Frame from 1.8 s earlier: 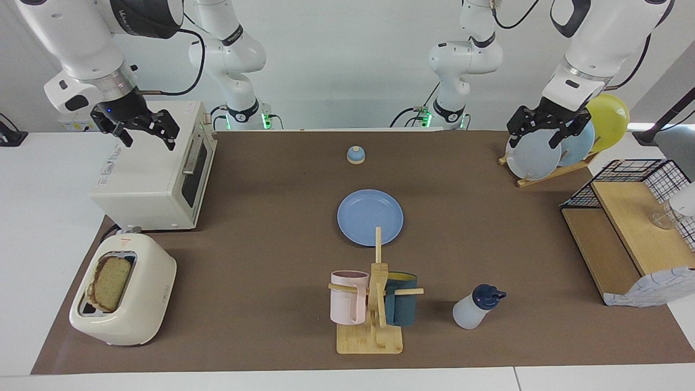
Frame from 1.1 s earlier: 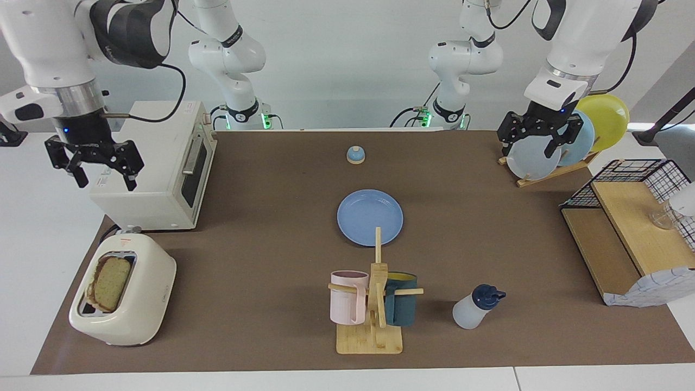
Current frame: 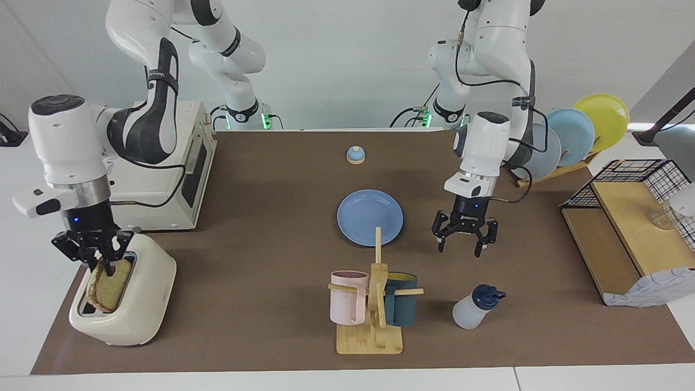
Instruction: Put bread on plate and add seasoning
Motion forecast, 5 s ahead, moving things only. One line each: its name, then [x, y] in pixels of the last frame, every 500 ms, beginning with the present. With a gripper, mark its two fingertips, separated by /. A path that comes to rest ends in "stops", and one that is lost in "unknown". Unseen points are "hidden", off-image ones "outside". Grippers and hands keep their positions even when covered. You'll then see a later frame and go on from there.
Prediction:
bread slice: [109, 283] [125, 258] [185, 222] [275, 203] [350, 203] [379, 203] [382, 205] [381, 209] [369, 215] stops
seasoning bottle with blue cap: [476, 307] [476, 307] [476, 307] [476, 307] [476, 307] [476, 307] [478, 308] [482, 310] [498, 308] [510, 283] [503, 228]
robot's left gripper: [444, 250]/[477, 255] [445, 281]/[478, 281] [446, 295]/[479, 294] [449, 299]/[483, 297] [453, 306]/[486, 303] [457, 310]/[490, 307] [457, 310]/[488, 308] [471, 314]/[490, 312] [487, 318]/[504, 316] [497, 288]/[517, 291] [496, 221]/[514, 231]
robot's right gripper: [95, 275]/[113, 274] [100, 255]/[104, 254] [167, 204]/[171, 203] [272, 187]/[275, 187] [354, 189]/[356, 189] [381, 190]/[383, 189] [376, 194]/[379, 194] [375, 197]/[377, 197] [352, 208]/[354, 208] [341, 206]/[354, 206] [304, 203]/[337, 204]

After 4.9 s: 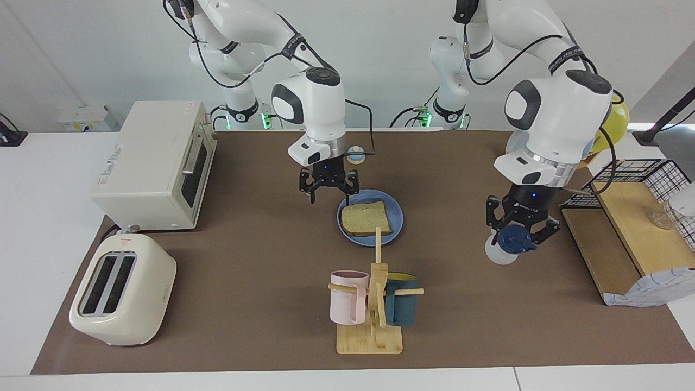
seasoning bottle with blue cap: [508, 244] [487, 187] [444, 166] [435, 156] stops
robot's left gripper: [497, 242]/[516, 250] [482, 185]/[494, 198] [444, 165]/[450, 178] [436, 155]/[440, 168] stops
robot's right gripper: [315, 203]/[346, 204] [305, 199]/[339, 199] [334, 170]/[368, 166] [373, 129]/[402, 124] [398, 133]/[415, 130] [401, 136]/[417, 132] [407, 138]/[420, 135] [411, 137]/[416, 136] stops

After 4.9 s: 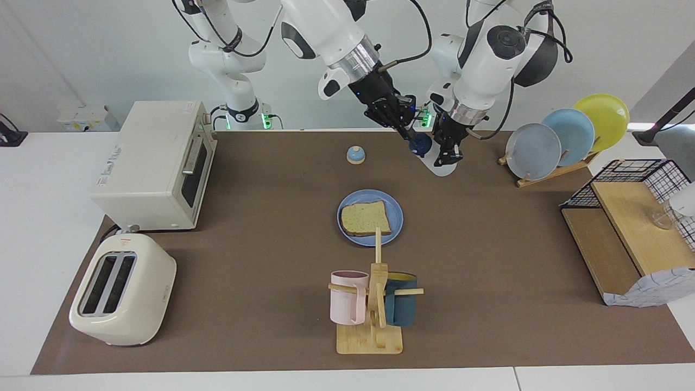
seasoning bottle with blue cap: [433, 154] [436, 154] [441, 162] [432, 172] [412, 197] [416, 204] [421, 210] [403, 207] [418, 218] [421, 223] [411, 218]
robot's left gripper: [434, 153]/[438, 165] [437, 153]/[441, 165] [453, 160]/[458, 172] [438, 171]/[442, 181] [423, 193]/[424, 202] [427, 203]/[426, 211] [432, 206]/[427, 215] [413, 205]/[405, 214] [434, 219]/[427, 229] [433, 223]/[426, 232] [409, 210]/[401, 219]
robot's right gripper: [410, 137]/[413, 137] [398, 138]/[417, 137] [300, 160]/[333, 161] [186, 160]/[223, 163] [139, 150]/[178, 154] [127, 147]/[166, 151] stops

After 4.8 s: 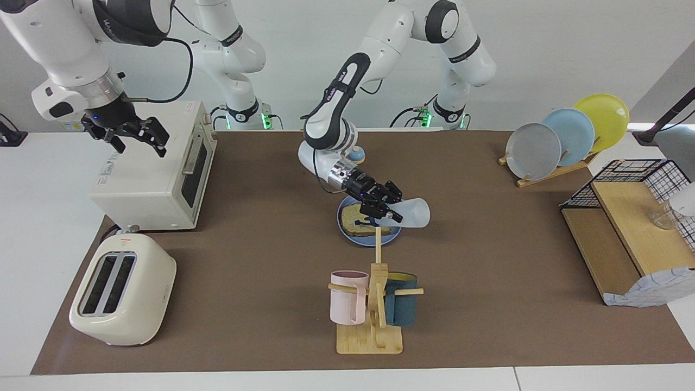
seasoning bottle with blue cap: [402, 214] [424, 223] [436, 214] [469, 202] [485, 227] [477, 262] [471, 295] [477, 312] [484, 317] [480, 317] [478, 317]
robot's left gripper: [410, 212]/[402, 220] [430, 219]/[424, 228] [446, 211]/[447, 219] [470, 200]/[484, 205] [476, 228]/[495, 233] [467, 264]/[486, 268] [459, 300]/[476, 303] [466, 314]/[484, 317] [477, 321]/[495, 324] [470, 320]/[487, 323] [470, 320]/[485, 322]

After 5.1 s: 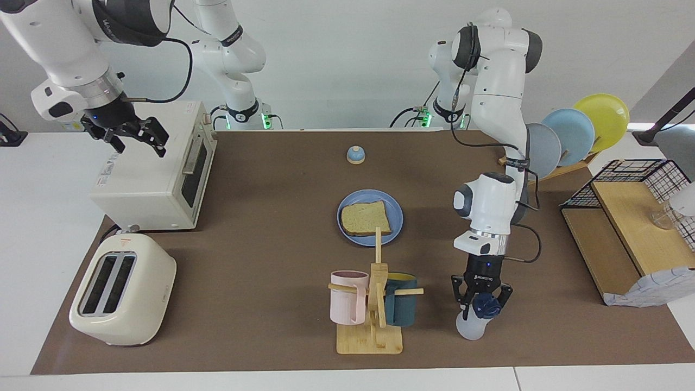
robot's left gripper: [468, 319]/[486, 322] [460, 313]/[496, 319] [462, 309]/[497, 315] [465, 279]/[502, 286] [451, 216]/[487, 226] [471, 168]/[510, 179] [488, 138]/[528, 147] [508, 113]/[545, 118] [515, 142]/[555, 146] [522, 136]/[561, 139] [517, 141]/[555, 143]

